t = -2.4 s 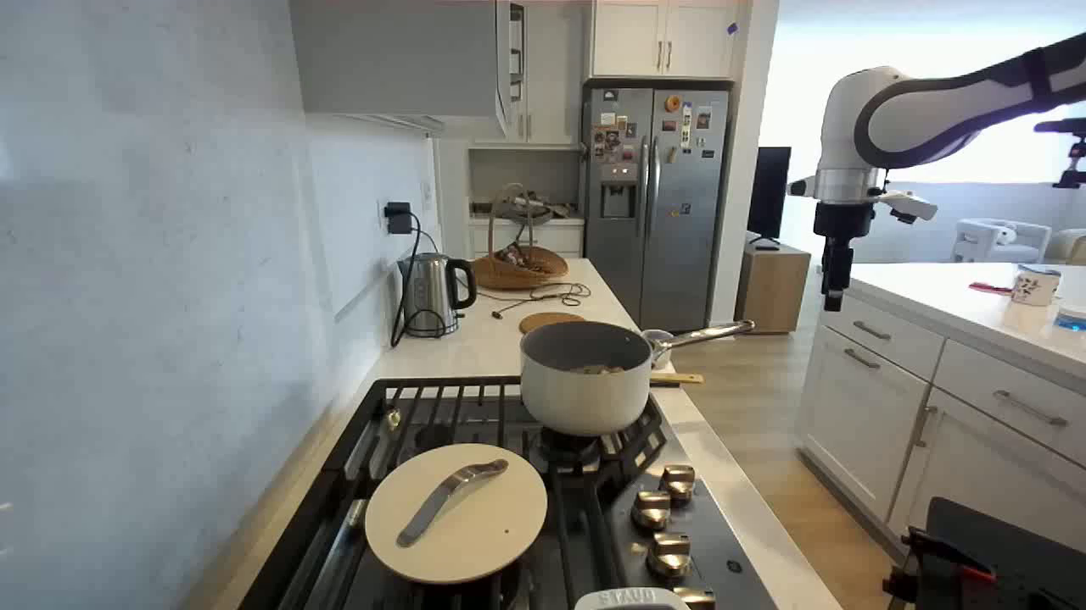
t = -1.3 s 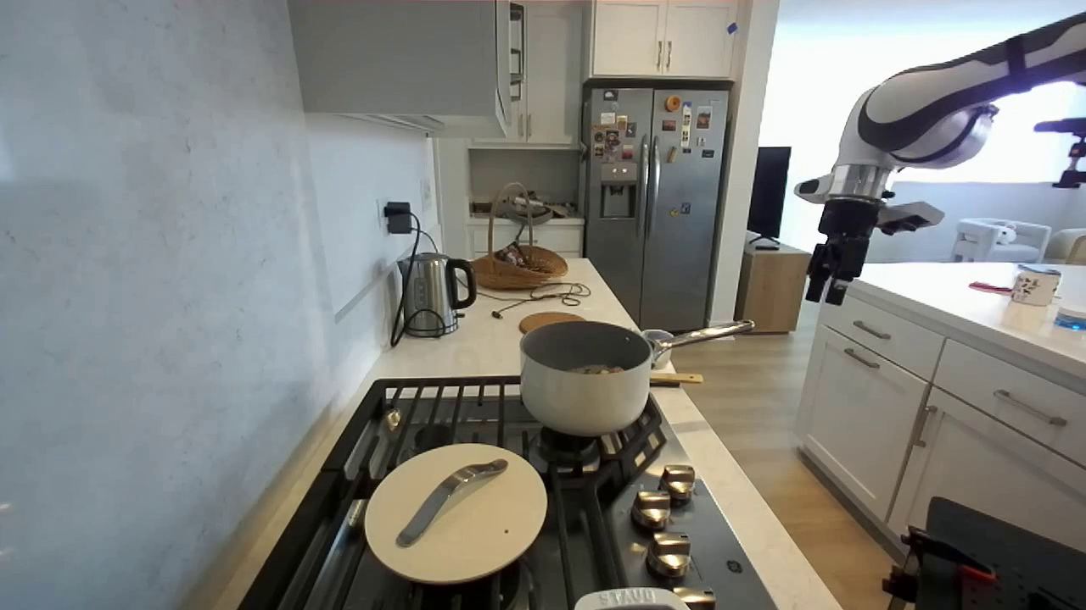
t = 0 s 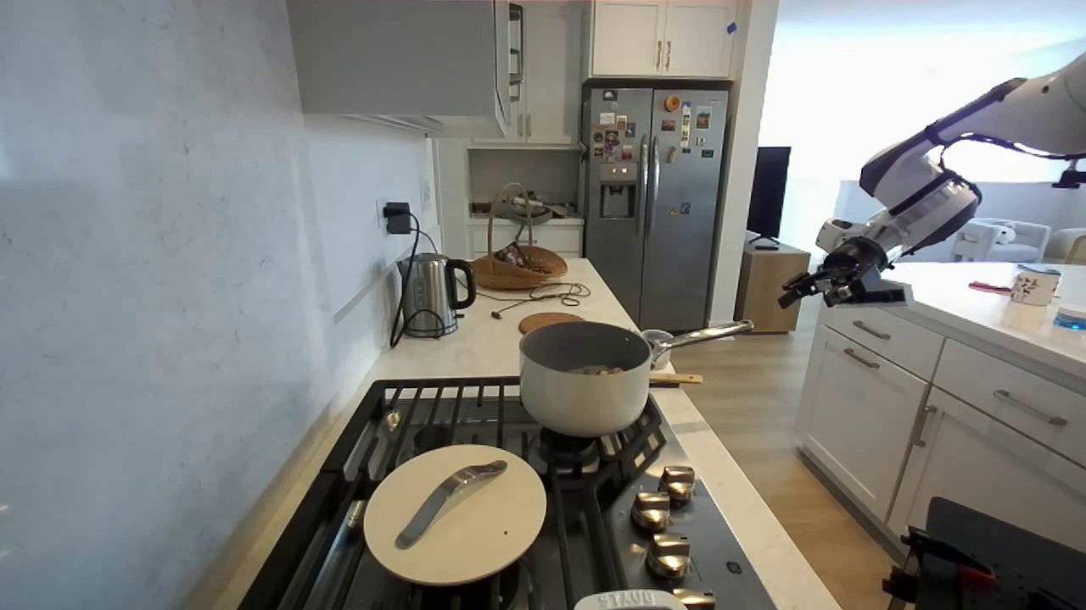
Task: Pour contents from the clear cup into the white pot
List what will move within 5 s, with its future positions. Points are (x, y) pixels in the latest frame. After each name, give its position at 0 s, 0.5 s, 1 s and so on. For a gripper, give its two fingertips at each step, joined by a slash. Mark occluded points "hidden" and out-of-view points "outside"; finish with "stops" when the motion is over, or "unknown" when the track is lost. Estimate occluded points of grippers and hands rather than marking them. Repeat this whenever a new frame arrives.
gripper: (781, 305)/(824, 304) (776, 305)/(818, 302) (756, 307)/(793, 318) (742, 314)/(775, 330) (742, 314)/(774, 330) (725, 289)/(747, 308) (698, 298)/(717, 318) (684, 332)/(702, 353) (679, 338)/(697, 359) (677, 344)/(698, 364) (667, 334)/(689, 356)

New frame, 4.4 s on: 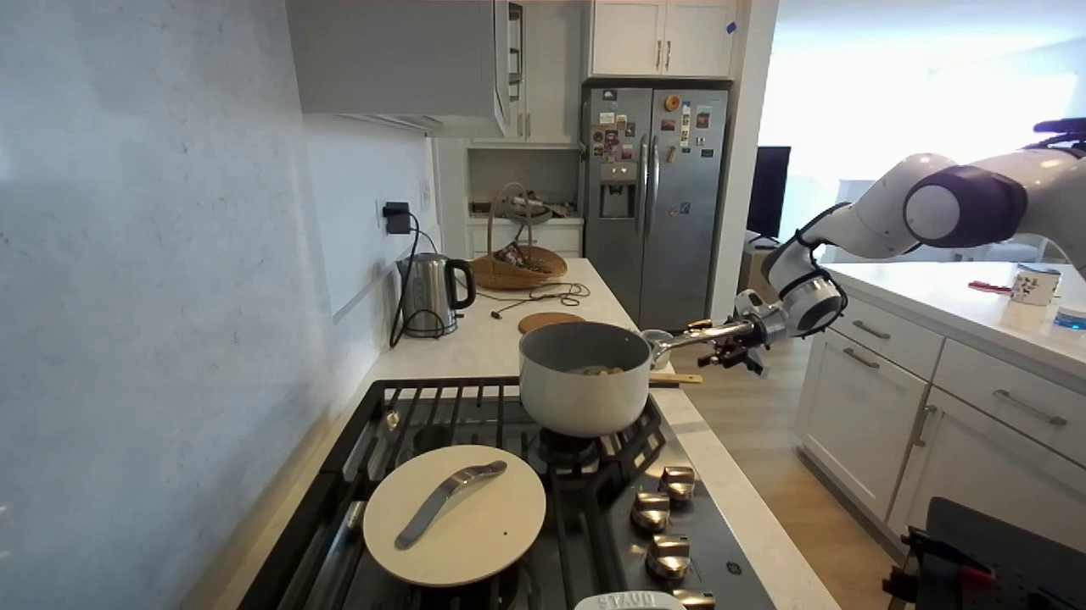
gripper: (677, 344)/(698, 364) (670, 337)/(691, 358) (663, 332)/(686, 354) (666, 335)/(692, 356) (660, 330)/(687, 352) (650, 327)/(677, 350) (644, 325)/(670, 348) (631, 339)/(655, 362) (625, 346)/(644, 364) stops

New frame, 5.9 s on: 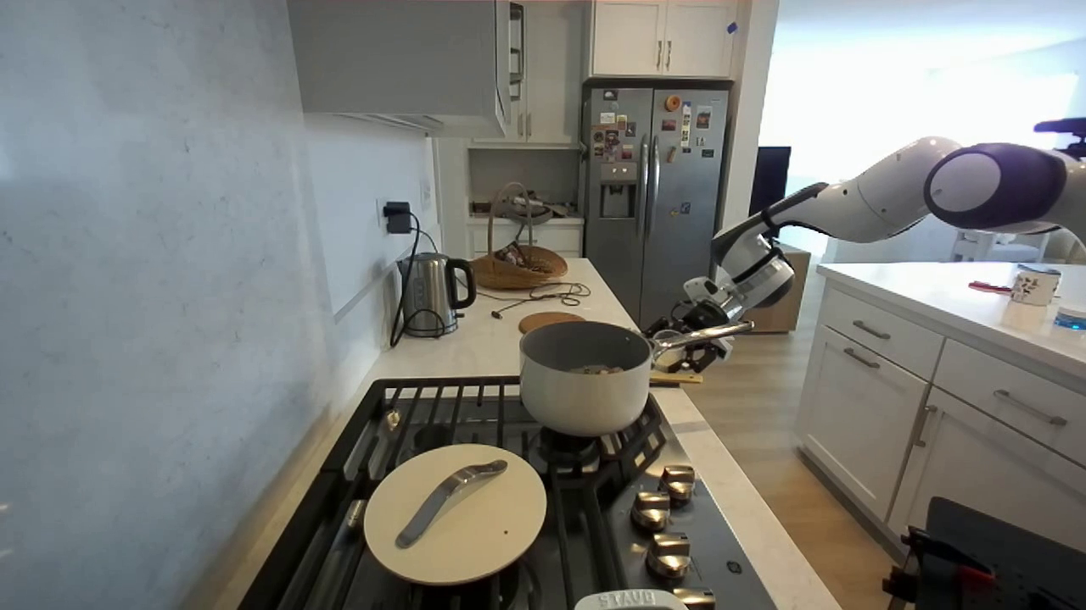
clear plastic cup: (667, 349) (687, 339) (695, 321) (698, 296) (691, 274) (669, 262) (654, 266) (643, 266) (640, 276) (638, 287) (639, 294)
gripper: (646, 359)/(667, 374) (671, 352)/(692, 366) (672, 329)/(693, 344) (676, 304)/(696, 320) (668, 279)/(687, 296) (643, 269)/(661, 288) (628, 273)/(646, 293) (617, 271)/(636, 293) (608, 272)/(628, 295) (607, 288)/(626, 314) (621, 317)/(639, 343)

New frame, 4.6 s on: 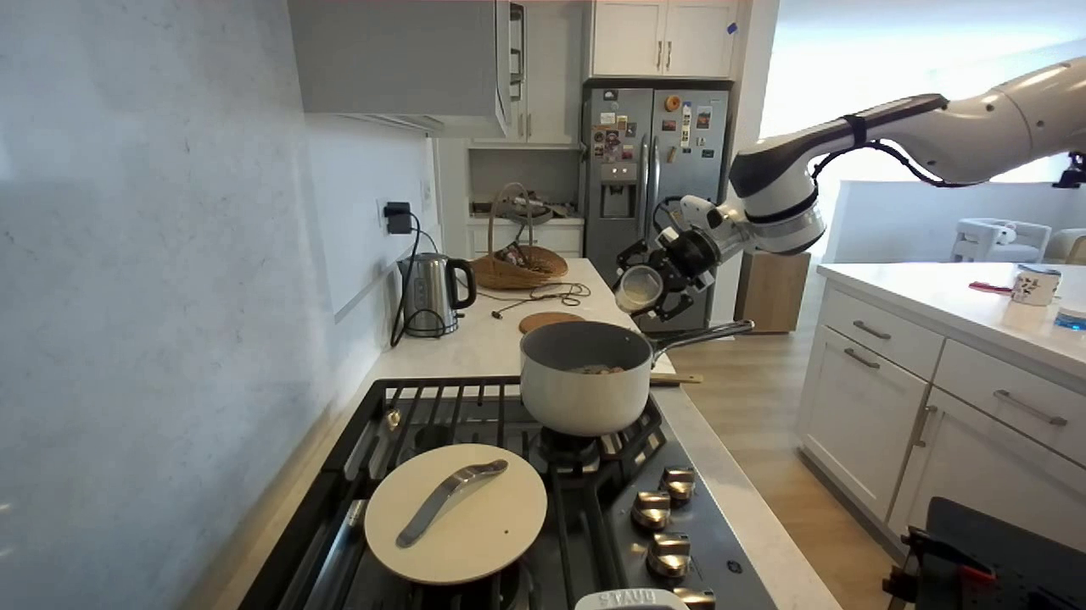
clear plastic cup: (638, 290) (639, 296) (638, 297) (632, 287) (631, 285) (631, 288) (631, 290) (631, 290) (631, 290) (613, 264) (582, 251)
gripper: (610, 295)/(630, 320) (620, 316)/(638, 343) (609, 295)/(623, 323) (604, 281)/(616, 311) (602, 280)/(614, 310) (603, 283)/(614, 313) (603, 286)/(615, 316) (603, 286)/(615, 316) (603, 288)/(615, 317) (587, 263)/(601, 293) (547, 247)/(564, 277)

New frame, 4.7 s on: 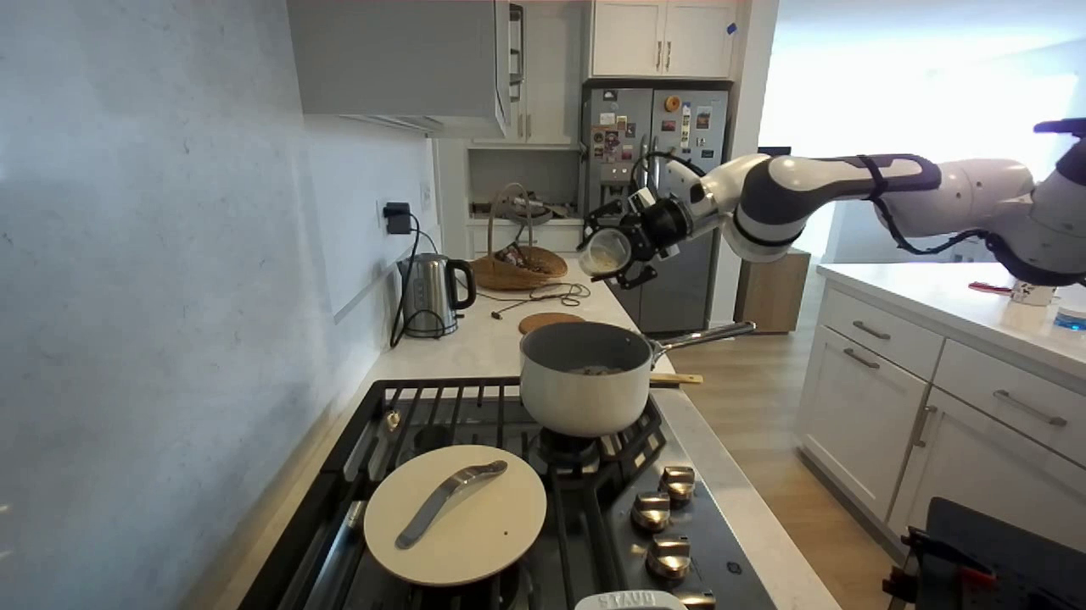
clear plastic cup: (604, 252) (571, 251) (566, 250) (570, 242) (570, 241) (570, 243) (568, 247) (563, 246) (560, 238) (560, 237) (568, 241)
gripper: (574, 252)/(589, 282) (538, 251)/(555, 280) (535, 249)/(552, 275) (537, 241)/(554, 263) (539, 240)/(557, 259) (537, 242)/(555, 258) (535, 246)/(552, 259) (529, 246)/(546, 257) (527, 237)/(543, 244) (526, 235)/(542, 242) (536, 252)/(556, 267)

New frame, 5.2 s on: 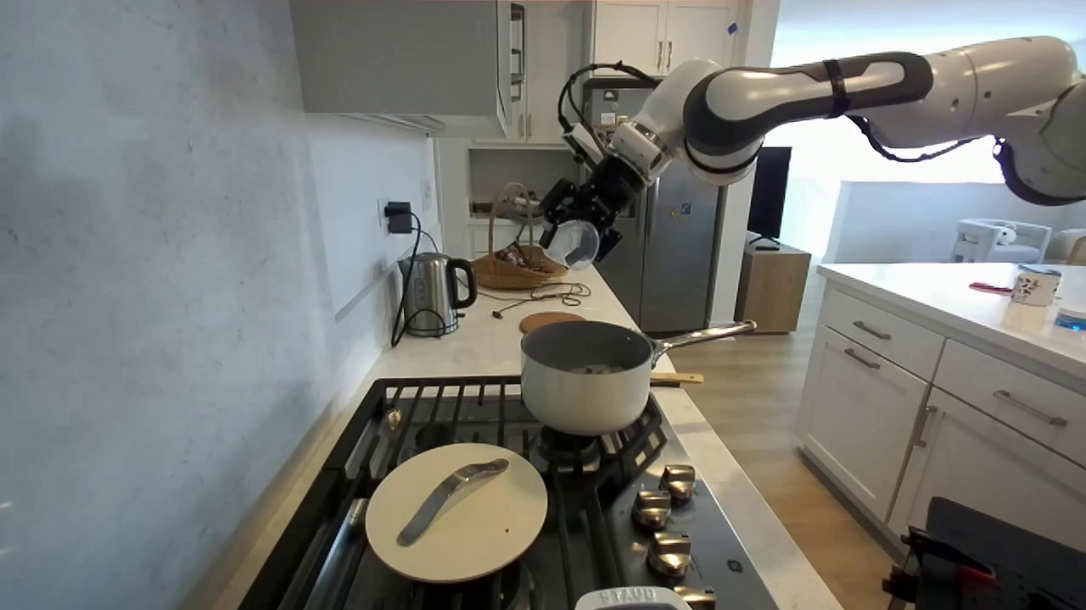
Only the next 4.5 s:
clear plastic cup: (572, 242) (572, 230) (570, 215) (575, 194) (582, 194) (582, 197) (582, 200) (585, 210) (604, 211) (623, 220)
gripper: (538, 249)/(560, 268) (539, 239)/(564, 262) (535, 226)/(562, 253) (544, 198)/(572, 226) (552, 205)/(581, 224) (549, 208)/(579, 224) (548, 213)/(578, 228) (556, 221)/(581, 234) (578, 219)/(598, 230) (602, 234)/(619, 243)

